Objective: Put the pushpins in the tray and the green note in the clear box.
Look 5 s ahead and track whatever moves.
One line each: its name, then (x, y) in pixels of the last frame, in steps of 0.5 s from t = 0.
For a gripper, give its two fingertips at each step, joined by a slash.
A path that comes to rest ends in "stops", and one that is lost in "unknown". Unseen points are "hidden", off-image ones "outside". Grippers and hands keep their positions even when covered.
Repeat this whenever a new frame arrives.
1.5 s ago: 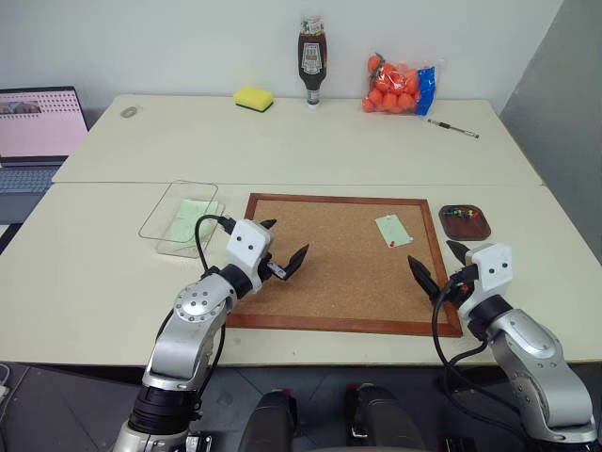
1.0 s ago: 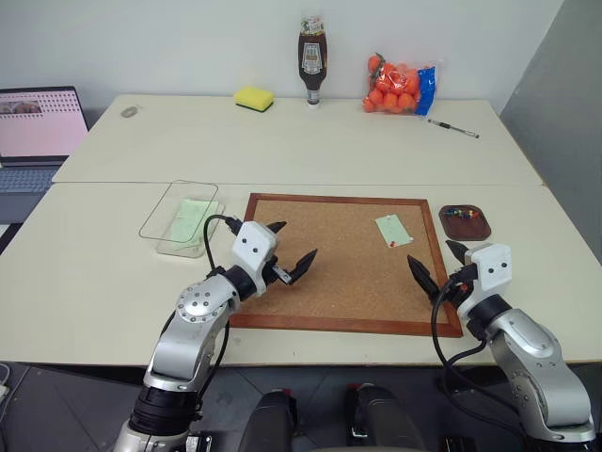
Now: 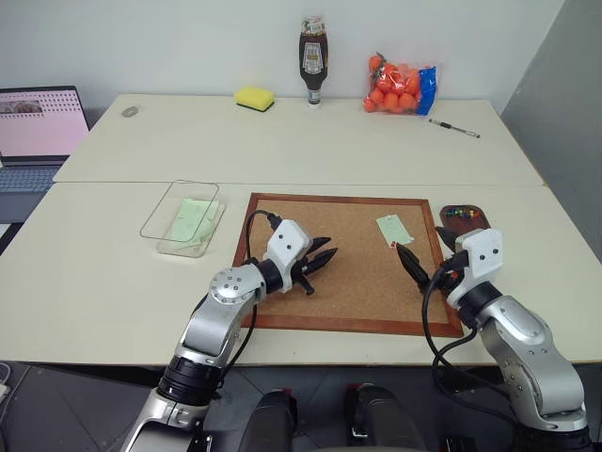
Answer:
left gripper: (331, 238)/(339, 248) (336, 245)/(341, 252) (341, 251)/(344, 256) (343, 256)/(345, 258) (344, 257)/(346, 260) (344, 258)/(346, 261) (346, 262)/(348, 264) stops
right gripper: (395, 242)/(435, 226) (386, 233)/(422, 218) (377, 223)/(409, 211) (375, 216)/(399, 208) (385, 215)/(390, 213) (382, 195)/(387, 192) (442, 213)/(447, 210) (435, 219)/(444, 215) (420, 228)/(435, 223) (406, 236)/(427, 231) (408, 238)/(418, 234)

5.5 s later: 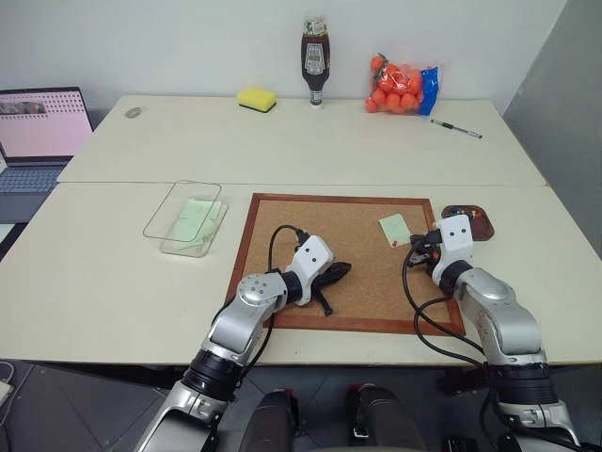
green note: (396, 231) (396, 231) (396, 231) (396, 231) (396, 231) (396, 231) (398, 231) (398, 228) (395, 210) (392, 207) (386, 205)
white pushpin: (411, 239) hidden hidden (466, 231) (466, 231) (466, 231) (466, 231) (466, 231) hidden (466, 231) (466, 231)
left gripper: (350, 264)/(352, 266) (350, 265)/(352, 267) (349, 265)/(351, 267) (350, 265)/(352, 267) (350, 266)/(352, 269) (351, 266)/(353, 269) (351, 266)/(353, 269) (349, 263)/(351, 266) (344, 236)/(352, 244) (346, 208)/(370, 219) (358, 204)/(376, 196)
right gripper: (410, 237)/(415, 235) (414, 224)/(418, 221) (453, 220)/(456, 216) (458, 227)/(470, 217) (414, 240)/(432, 229) (384, 247)/(403, 238) (390, 242)/(396, 239) (391, 232)/(395, 229) (389, 219)/(393, 215) (386, 214)/(389, 210) (379, 215)/(381, 211)

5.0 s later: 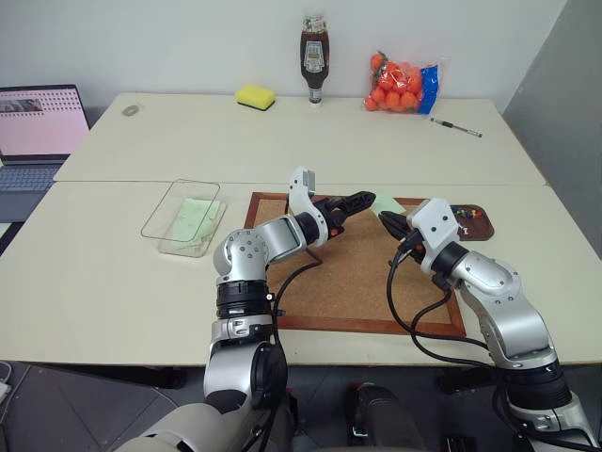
green note: (386, 205) (376, 204) (377, 206) (378, 206) (380, 206) (379, 201) (377, 209) (341, 207) (336, 205) (319, 197) (277, 182)
left gripper: (358, 203)/(376, 195) (349, 212)/(368, 188) (362, 216)/(380, 193) (364, 207)/(374, 194) (372, 201)/(376, 197) (371, 201)/(374, 197) (368, 203)/(371, 201) (340, 204)/(343, 202) (336, 203)/(340, 201) (319, 196)/(323, 194) (277, 181)/(281, 179)
right gripper: (378, 215)/(381, 211) (371, 218)/(373, 215) (370, 218)/(373, 215) (370, 218)/(373, 214) (370, 217)/(373, 213) (379, 204)/(383, 201) (396, 189)/(400, 186) (439, 210)/(443, 207) (453, 217)/(458, 210) (441, 220)/(453, 206) (404, 223)/(417, 205)

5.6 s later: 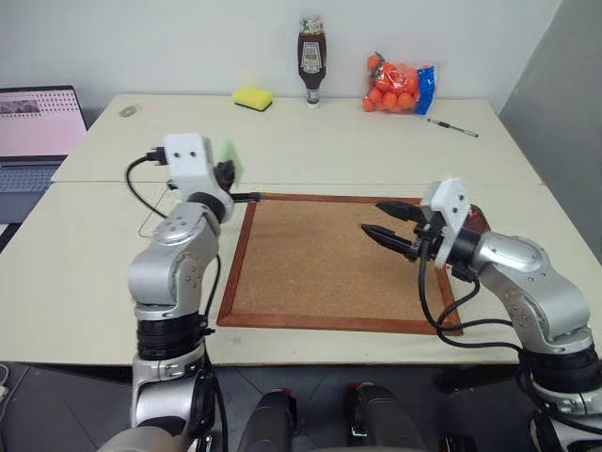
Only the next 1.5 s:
green note: (227, 164) (166, 178) (168, 196) (189, 215)
left gripper: (227, 163)/(231, 161) (167, 181)/(173, 180) (162, 183)/(184, 181) (172, 173)/(219, 170)
right gripper: (360, 226)/(374, 204) (323, 214)/(335, 193) (316, 212)/(329, 191) (323, 209)/(338, 189)

